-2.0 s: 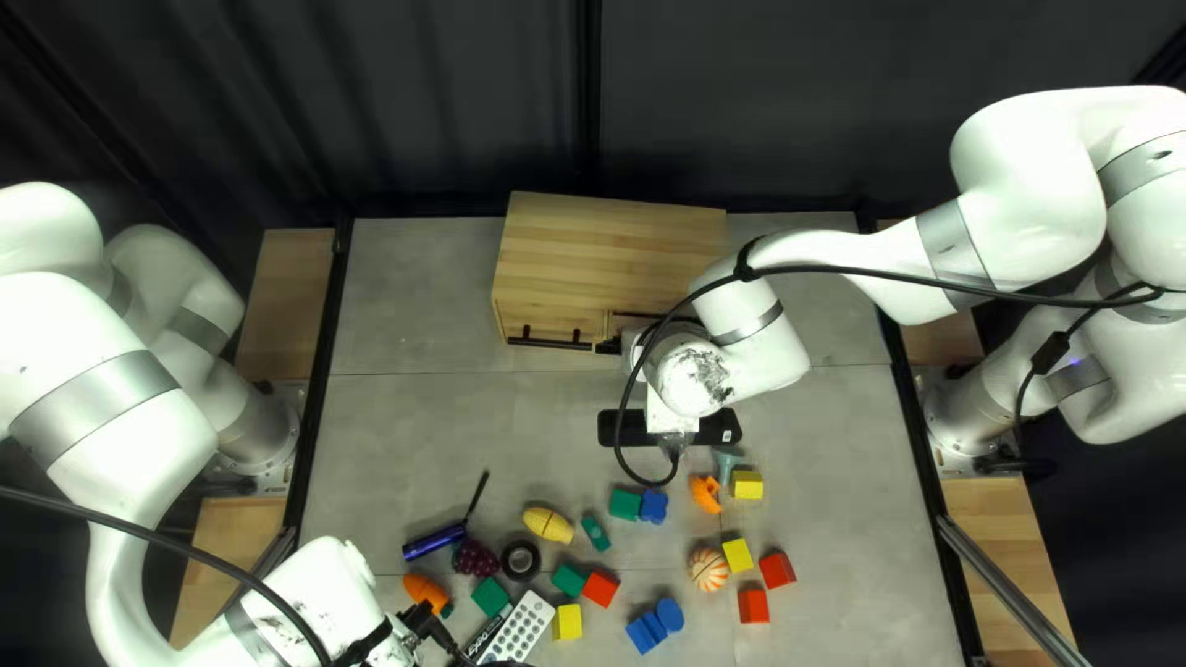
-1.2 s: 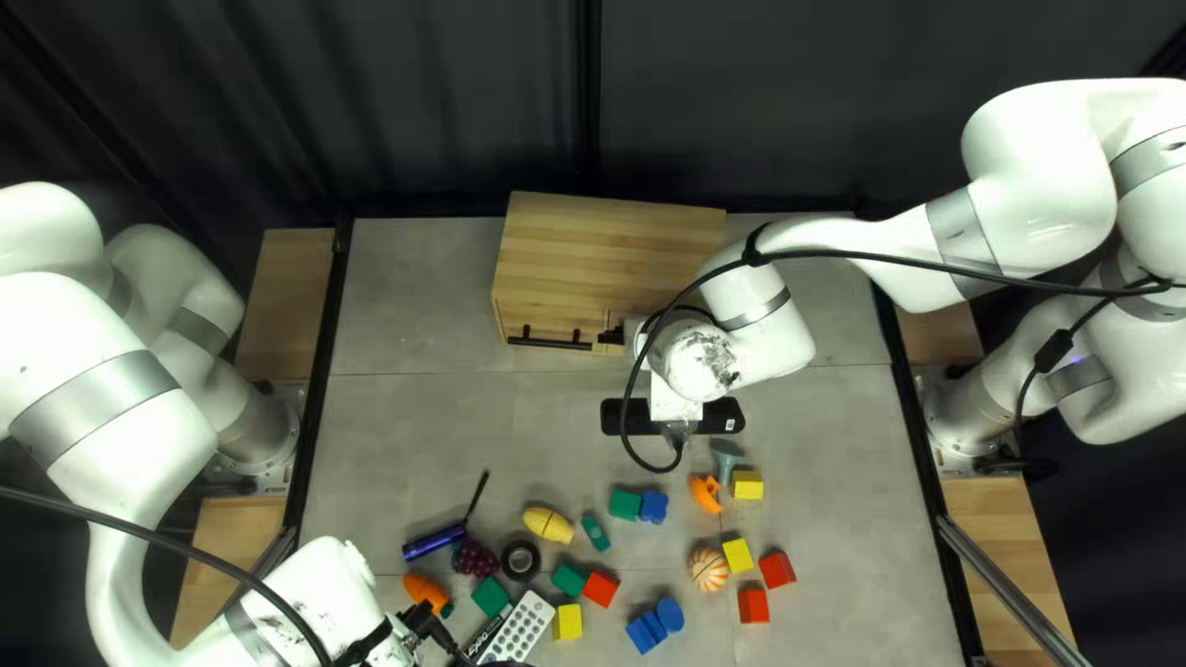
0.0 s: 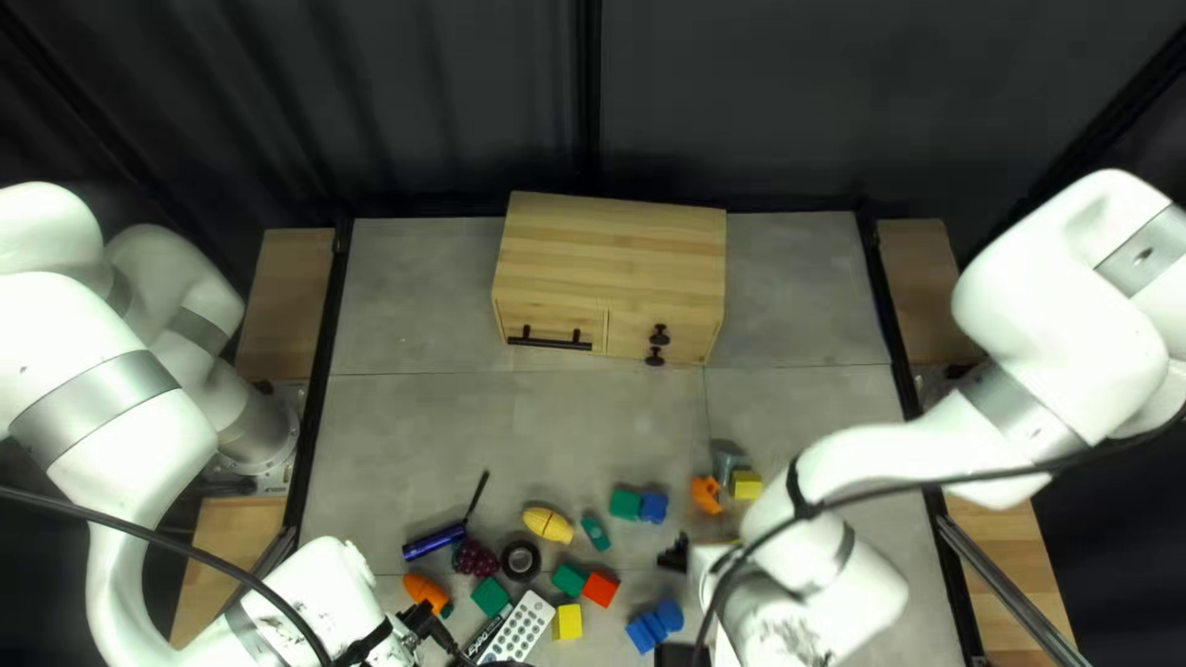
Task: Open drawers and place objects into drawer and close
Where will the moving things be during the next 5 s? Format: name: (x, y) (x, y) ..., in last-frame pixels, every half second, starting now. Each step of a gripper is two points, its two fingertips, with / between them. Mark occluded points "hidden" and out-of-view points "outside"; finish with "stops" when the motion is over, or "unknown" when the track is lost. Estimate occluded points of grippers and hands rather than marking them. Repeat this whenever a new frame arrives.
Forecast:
right gripper: (684, 532)/(764, 543) (675, 501)/(751, 518) (666, 470)/(739, 493) (656, 439)/(727, 468) (637, 408)/(709, 433) (636, 401)/(713, 413) (639, 421)/(717, 429) (637, 425)/(714, 434) (635, 421)/(712, 431) (633, 398)/(709, 408) (627, 385)/(702, 394)

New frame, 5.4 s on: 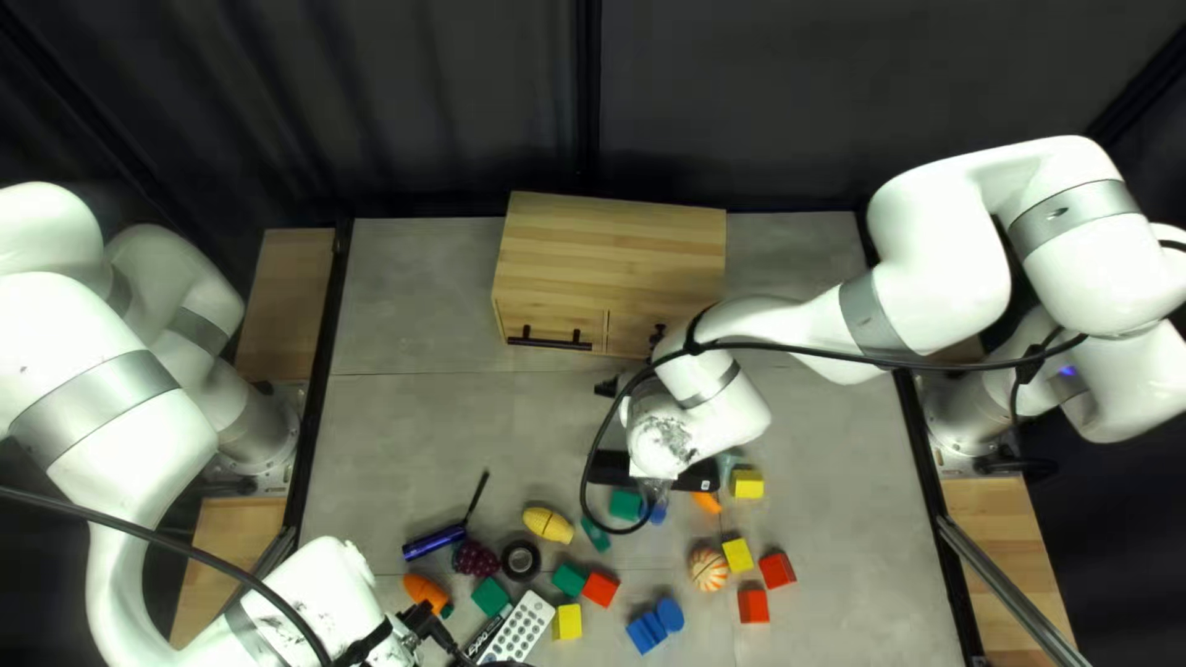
right gripper: (623, 374)/(697, 382) (622, 370)/(696, 378) (621, 366)/(694, 374) (621, 361)/(693, 371) (621, 359)/(693, 369) (621, 358)/(693, 367) (624, 358)/(690, 366) (641, 359)/(670, 363) (648, 363)/(661, 365) (646, 370)/(659, 372) (645, 373)/(658, 375)

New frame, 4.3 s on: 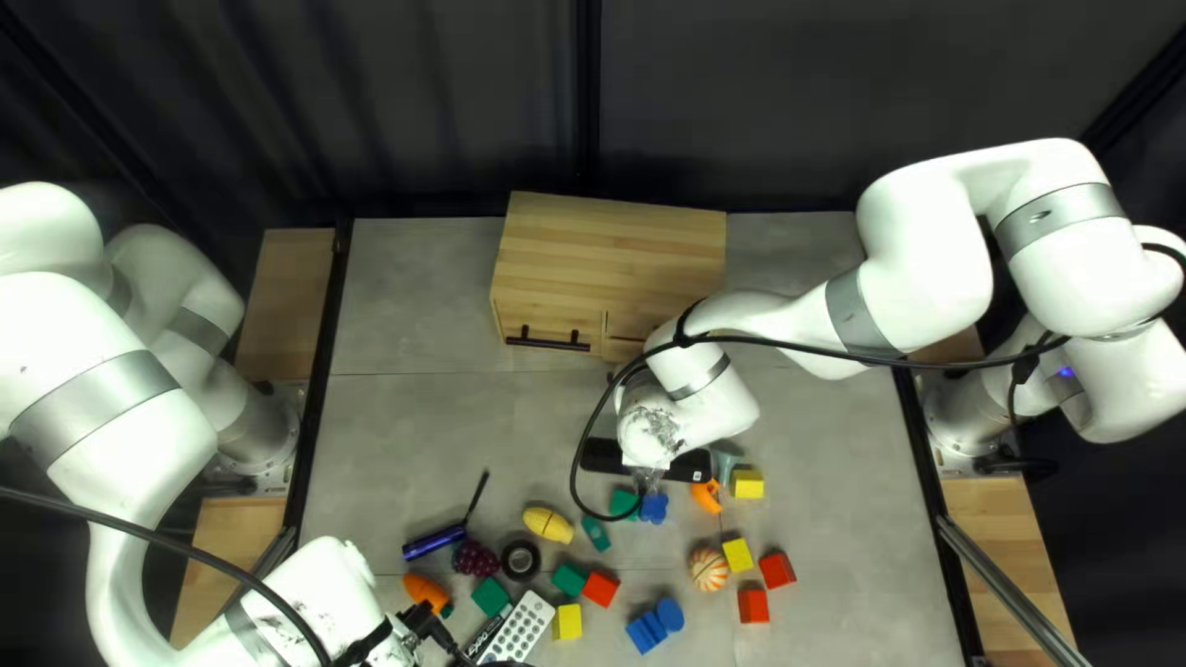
small wooden drawer with black knob: (654, 333) (654, 337) (653, 342) (651, 348) (649, 354) (647, 360) (644, 365) (642, 368) (640, 371) stops
right gripper: (647, 369)/(660, 371) (645, 372)/(658, 374) (644, 377)/(657, 379) (642, 384)/(655, 386) (639, 393)/(652, 394) (636, 399)/(649, 401) (632, 404)/(645, 406) (629, 409)/(642, 410) (625, 412)/(638, 414) (621, 415)/(634, 417) (615, 420)/(628, 422)

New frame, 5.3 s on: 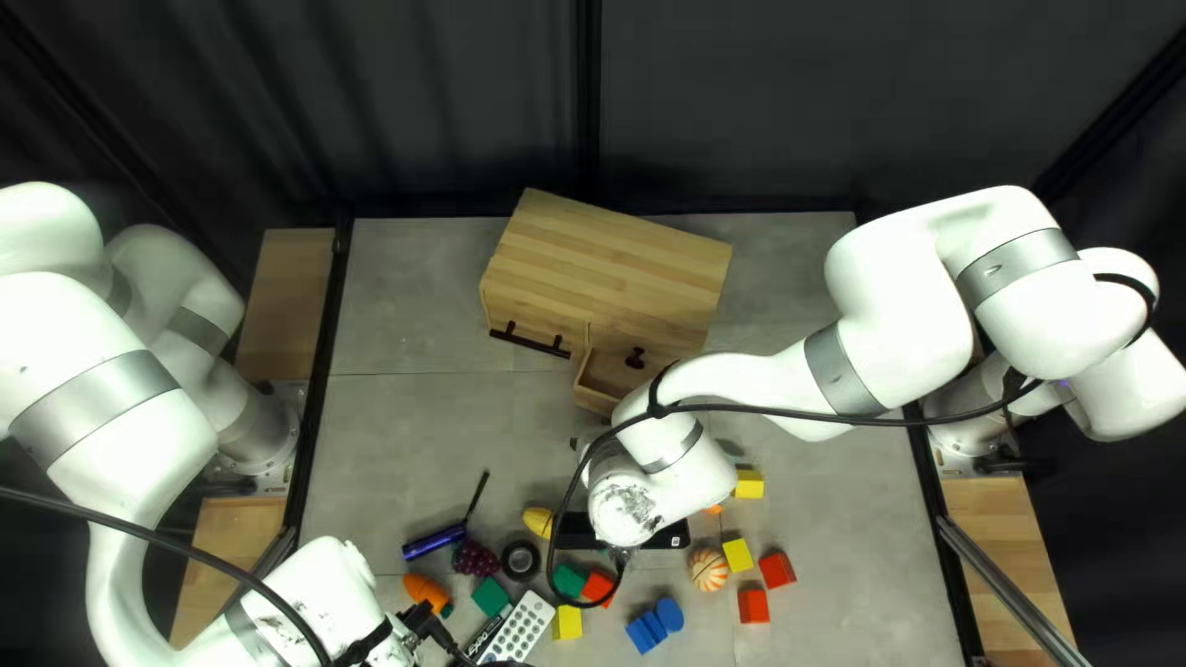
right gripper: (610, 424)/(623, 426) (579, 428)/(651, 435) (594, 403)/(667, 426) (599, 369)/(653, 428) (598, 350)/(626, 428) (602, 346)/(615, 424) (608, 342)/(605, 419) (619, 336)/(601, 408) (631, 334)/(615, 406) (643, 332)/(628, 404) (651, 327)/(638, 399)

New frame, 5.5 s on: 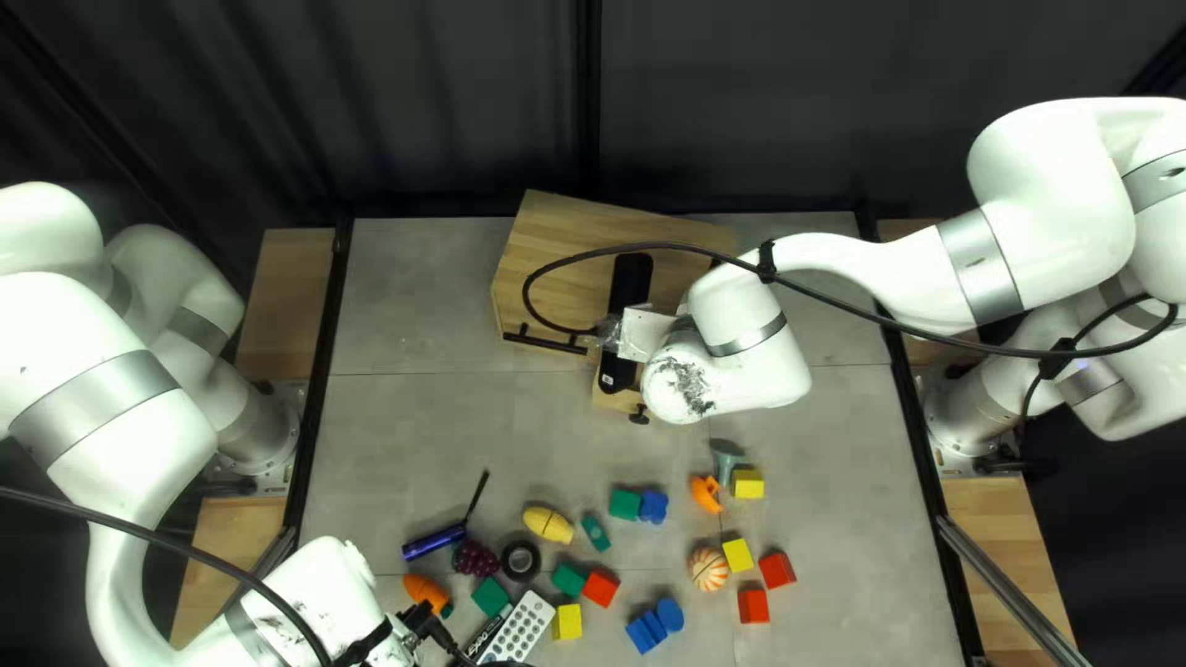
right gripper: (660, 322)/(647, 395) (676, 321)/(663, 393) (684, 311)/(671, 384) (678, 323)/(664, 396) (672, 334)/(658, 408) (664, 350)/(649, 425) (650, 382)/(635, 458) (638, 391)/(631, 467) (627, 391)/(617, 467) (617, 392)/(606, 465) (618, 387)/(609, 459)

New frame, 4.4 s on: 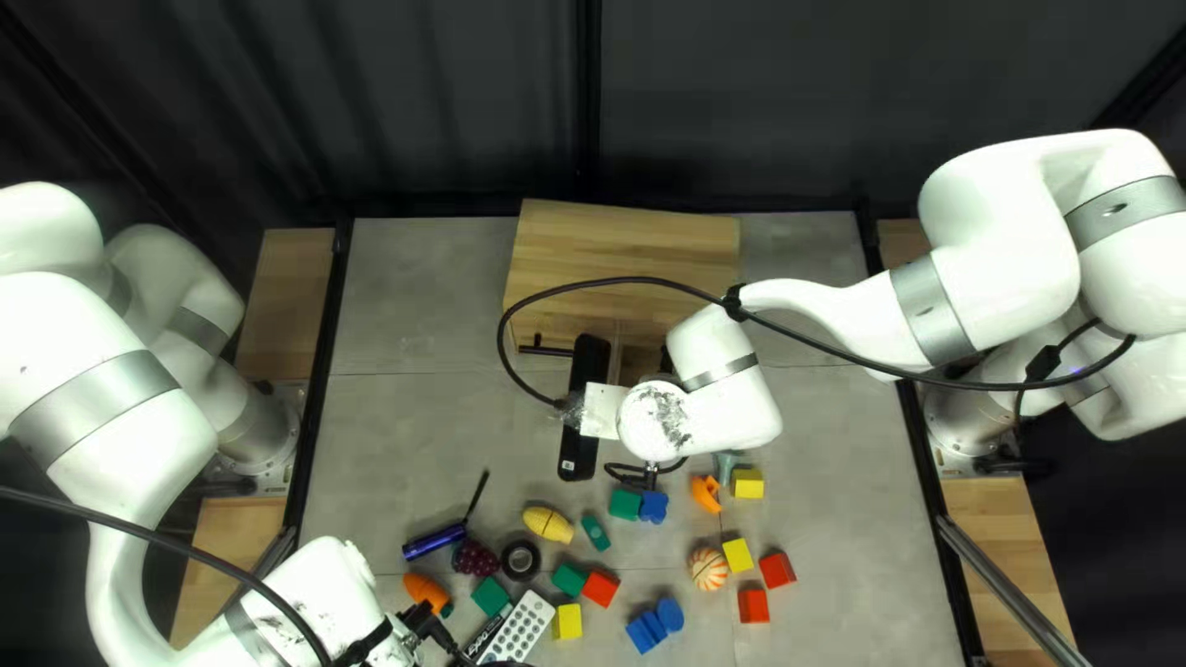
right gripper: (617, 393)/(606, 467) (617, 387)/(608, 459) (621, 385)/(613, 456) (619, 385)/(612, 456) (618, 383)/(612, 452) (623, 376)/(612, 444) (626, 375)/(615, 444) (625, 381)/(614, 449) (626, 383)/(614, 451) (628, 386)/(617, 454) (625, 396)/(613, 465)

